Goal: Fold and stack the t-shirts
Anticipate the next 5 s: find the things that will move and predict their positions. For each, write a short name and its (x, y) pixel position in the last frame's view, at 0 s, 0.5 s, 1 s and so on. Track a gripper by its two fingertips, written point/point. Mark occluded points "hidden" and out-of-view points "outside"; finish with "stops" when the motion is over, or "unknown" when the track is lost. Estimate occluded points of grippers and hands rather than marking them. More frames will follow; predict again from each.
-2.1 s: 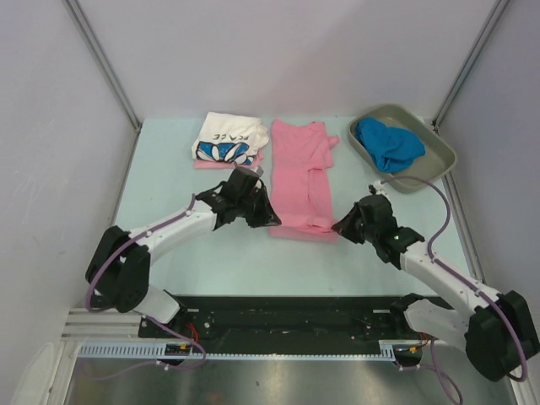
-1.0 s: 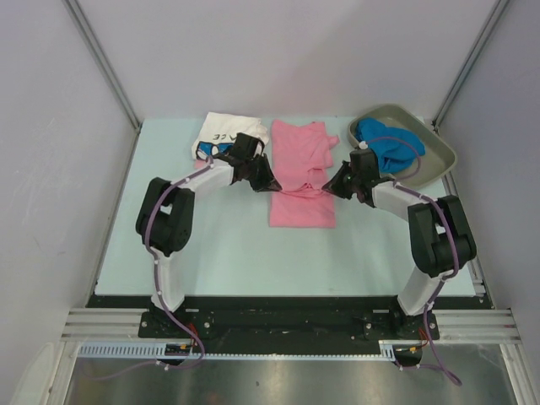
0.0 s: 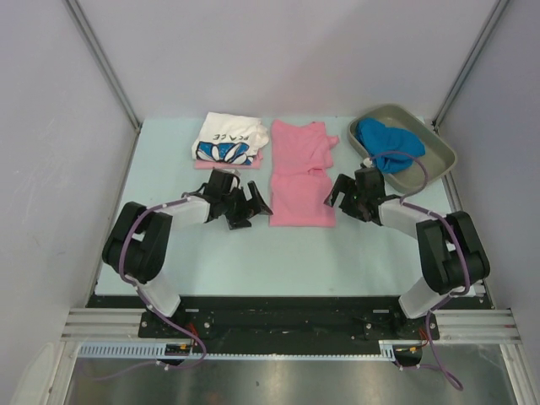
pink t-shirt: (301, 174) (301, 174) (301, 174) (301, 174) (301, 174) (299, 180) (296, 206) (295, 223) (296, 214) (296, 208) (296, 204)
robot's left gripper: (251, 224)/(271, 213) (260, 220)/(279, 210) (270, 219)/(281, 214) (275, 221)/(277, 220) (275, 221)/(277, 220) (276, 223)/(276, 223) (271, 261)/(271, 261) (265, 279)/(265, 279) (272, 238)/(272, 238) (272, 202)/(272, 202) (275, 186)/(275, 186)
robot's right gripper: (325, 201)/(348, 211) (333, 211)/(355, 221) (334, 210)/(355, 221) (331, 210)/(350, 221) (322, 215)/(332, 220) (327, 221)/(327, 221) (326, 251)/(326, 251) (325, 283)/(325, 283) (332, 233)/(332, 233) (326, 200)/(326, 200) (322, 186)/(322, 186)

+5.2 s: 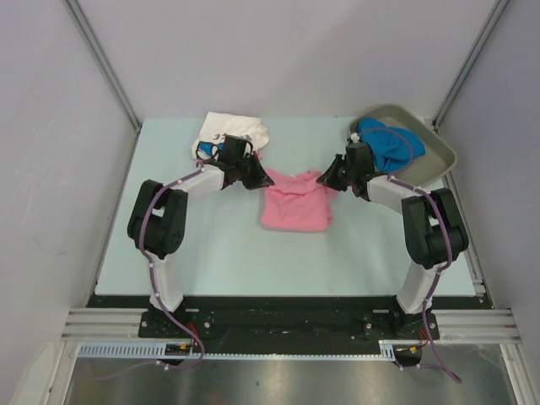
pink t-shirt: (296, 202) (296, 198) (296, 198) (296, 198) (296, 198) (296, 198) (296, 201) (294, 208) (293, 212) (293, 213) (294, 217)
robot's left gripper: (272, 183)/(272, 183) (256, 176)/(276, 164) (259, 223)/(281, 215) (232, 242)/(254, 232) (227, 246)/(247, 234) (225, 247)/(244, 234) (234, 242)/(250, 228) (254, 239)/(259, 220) (272, 241)/(271, 219) (276, 244)/(276, 222) (281, 236)/(281, 214)
robot's right gripper: (319, 180)/(319, 180) (309, 160)/(332, 168) (301, 184)/(327, 186) (292, 234)/(314, 215) (303, 242)/(311, 218) (300, 222)/(310, 202) (303, 218)/(303, 217) (302, 217)/(302, 216) (302, 223)/(303, 222) (303, 225)/(303, 225) (302, 227)/(302, 226)

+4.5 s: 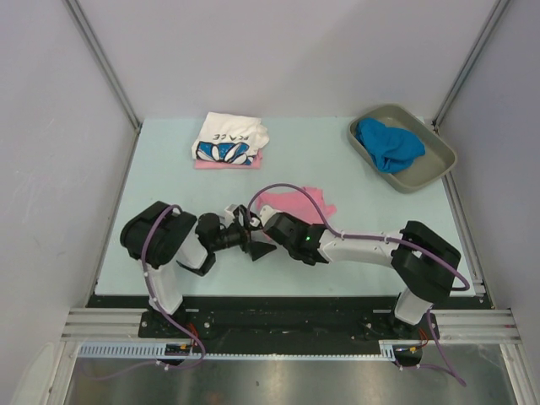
pink t-shirt: (293, 213) (294, 218) (298, 223) (302, 226) (305, 212) (305, 177) (283, 158) (261, 139) (240, 122) (230, 133) (221, 142)
robot's left gripper: (276, 244)/(277, 222) (281, 235)/(281, 214) (283, 231)/(286, 211) (287, 229)/(290, 212) (294, 224)/(294, 223) (305, 169)/(306, 169) (268, 137)/(269, 136) (259, 127)/(260, 126) (236, 111)/(236, 110) (218, 115)/(219, 112) (198, 151)/(207, 134)
robot's right gripper: (302, 225)/(303, 225) (302, 227)/(302, 226) (303, 233)/(303, 233) (306, 241)/(307, 240) (300, 259)/(315, 234) (303, 244)/(331, 227) (301, 248)/(330, 233) (291, 257)/(317, 241) (286, 261)/(312, 244) (285, 264)/(310, 247) (281, 264)/(306, 247)

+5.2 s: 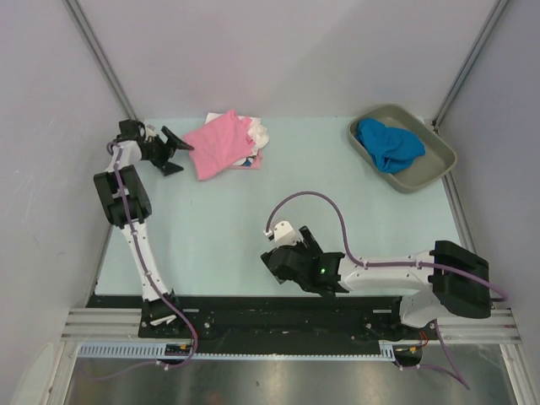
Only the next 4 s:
robot's left gripper: (184, 168)/(194, 149) (186, 197)/(198, 176) (210, 214)/(216, 191) (218, 185)/(215, 165) (231, 186)/(227, 166) (227, 183)/(230, 164) (231, 194)/(239, 176) (203, 173)/(223, 161) (172, 186)/(200, 177)
robot's right gripper: (279, 263)/(304, 246) (282, 238)/(310, 227) (271, 186)/(299, 180) (248, 159)/(272, 156) (232, 136)/(252, 135) (254, 122)/(270, 127) (272, 145)/(294, 148) (312, 137)/(344, 139) (354, 156)/(391, 161)

